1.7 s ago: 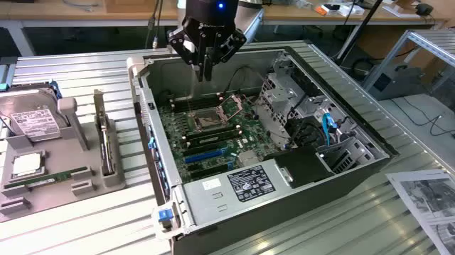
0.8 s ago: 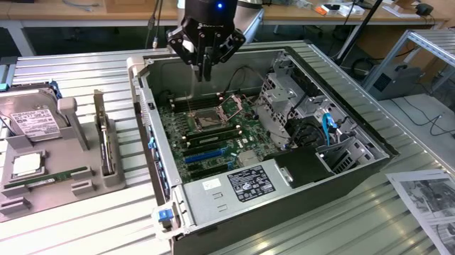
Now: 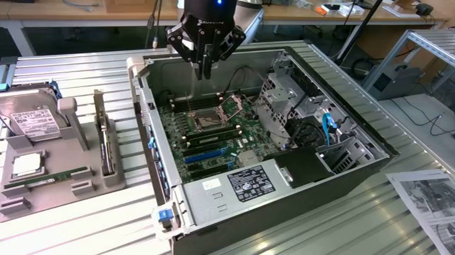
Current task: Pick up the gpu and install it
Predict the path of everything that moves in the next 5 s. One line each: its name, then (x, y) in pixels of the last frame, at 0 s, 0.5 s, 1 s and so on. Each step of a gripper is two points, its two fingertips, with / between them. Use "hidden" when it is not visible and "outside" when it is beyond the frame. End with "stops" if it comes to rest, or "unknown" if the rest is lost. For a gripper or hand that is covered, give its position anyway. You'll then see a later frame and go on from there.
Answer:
black two-finger gripper: (199, 79)/(208, 78) (195, 79)/(204, 79) (191, 80)/(200, 79) (189, 80)/(198, 79) (189, 80)/(198, 79) (189, 80)/(197, 79) (185, 81)/(194, 80) (180, 82)/(189, 80) (174, 82)/(183, 81) (171, 83)/(180, 82) (167, 83)/(177, 82)

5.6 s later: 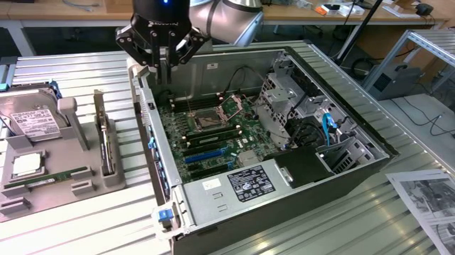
black two-finger gripper: (159, 84)/(169, 83) (149, 85)/(159, 84) (140, 86)/(150, 85) (131, 87)/(141, 86) (122, 87)/(133, 87) (116, 88)/(127, 87) (110, 88)/(121, 88) (105, 89)/(116, 88) (99, 90)/(110, 89) (94, 91)/(105, 90) (91, 91)/(103, 90)

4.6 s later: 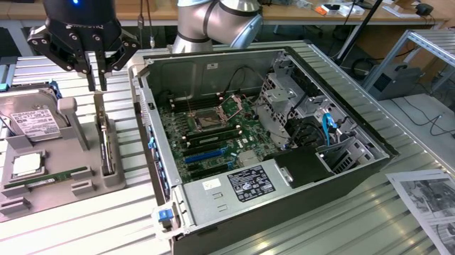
black two-finger gripper: (92, 91)/(104, 90) (91, 91)/(103, 90) (90, 91)/(101, 90) (89, 91)/(100, 91) (88, 91)/(99, 91) (87, 91)/(99, 91) (86, 91)/(98, 91) stops

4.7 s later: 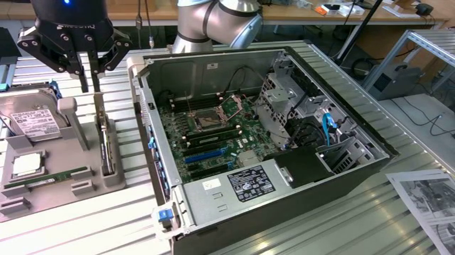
black two-finger gripper: (85, 91)/(97, 91) (81, 92)/(101, 90) (78, 92)/(104, 90) (77, 92)/(105, 90) (76, 92)/(106, 90) (75, 92)/(106, 89) (73, 92)/(108, 89) (69, 91)/(112, 88) (69, 91)/(112, 88) (70, 94)/(112, 91) (72, 98)/(113, 95)

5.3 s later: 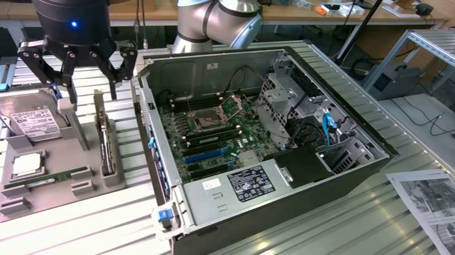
black two-finger gripper: (74, 103)/(114, 99) (76, 107)/(115, 103) (78, 111)/(116, 108) (80, 116)/(117, 113) (81, 120)/(118, 117) (82, 124)/(119, 120) (82, 126)/(118, 122) (82, 128)/(118, 124) stops

